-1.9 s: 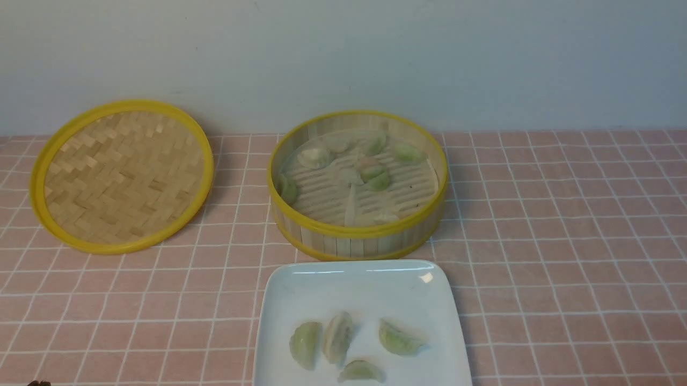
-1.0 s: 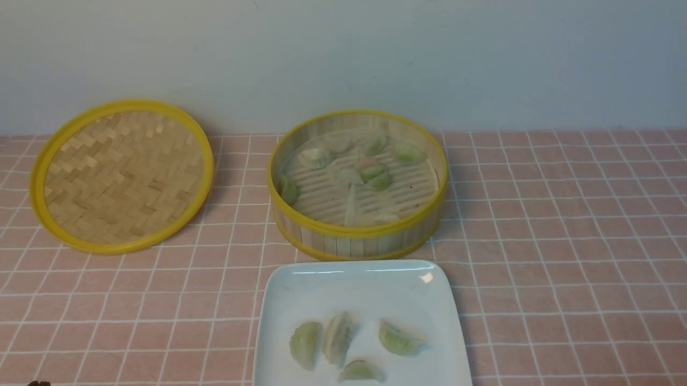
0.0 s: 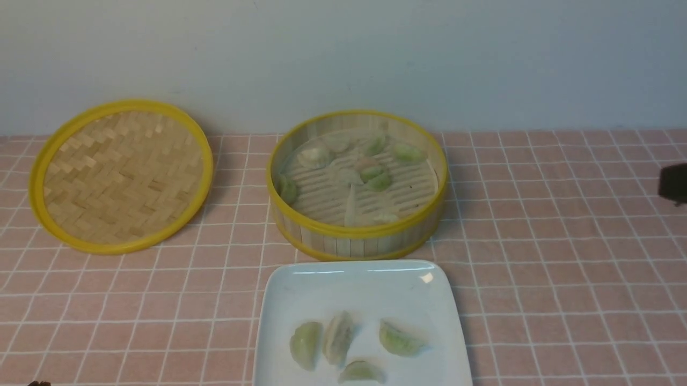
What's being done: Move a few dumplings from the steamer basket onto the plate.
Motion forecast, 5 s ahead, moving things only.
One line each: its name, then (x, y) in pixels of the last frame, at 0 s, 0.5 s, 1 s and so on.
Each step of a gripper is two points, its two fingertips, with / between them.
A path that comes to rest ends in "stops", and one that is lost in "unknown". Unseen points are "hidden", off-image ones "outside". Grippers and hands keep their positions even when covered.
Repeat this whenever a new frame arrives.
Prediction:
white dumpling: (383, 220) (383, 220) (383, 220) (383, 220) (363, 197) (354, 195) (371, 213) hidden (377, 203) (386, 248) (396, 293)
robot's right gripper: (667, 187)/(667, 187) (483, 136)/(483, 136) (378, 183)/(383, 181) (369, 222)/(403, 205) (367, 204)/(386, 195) (387, 149)/(387, 148) (352, 203)/(376, 185) (355, 224)/(376, 207) (333, 157)/(359, 143) (372, 267)/(400, 253) (344, 270)/(384, 254)

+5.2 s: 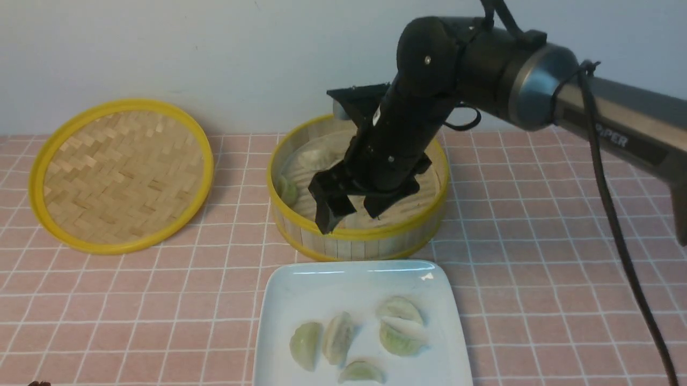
green dumpling: hidden (379, 181) hidden hidden (404, 196) hidden (405, 175) (393, 209) (368, 341) (365, 335) (365, 336)
robot's right gripper: (324, 225)/(367, 212) (356, 158)/(392, 142) (359, 185)/(388, 167) (381, 176)/(384, 175) (391, 175)/(396, 172) (388, 203)/(412, 180) (389, 173)/(401, 165) (371, 205)/(385, 200) (344, 303)/(371, 290) (368, 148)/(397, 134) (361, 181)/(383, 165)

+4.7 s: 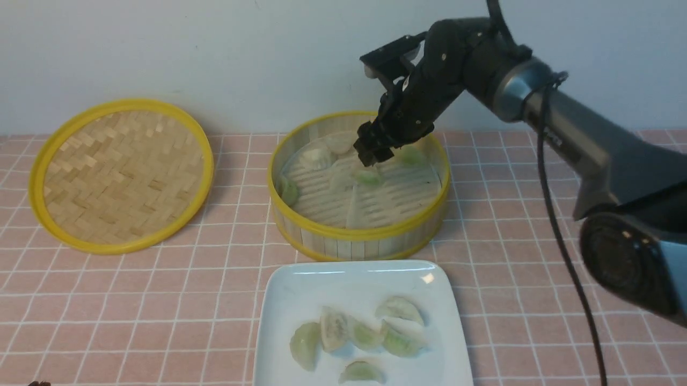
pale green and pink dumpling: (366, 174) (371, 177) (389, 169) (403, 186) (400, 299) (396, 369) (390, 372) stops
robot's right gripper: (365, 158)/(390, 143) (359, 182)/(380, 168) (361, 145)/(376, 139) (394, 189)/(412, 181) (394, 330)/(413, 319) (392, 363)/(411, 344) (396, 337)/(426, 310) (640, 146)/(640, 146) outside outside outside

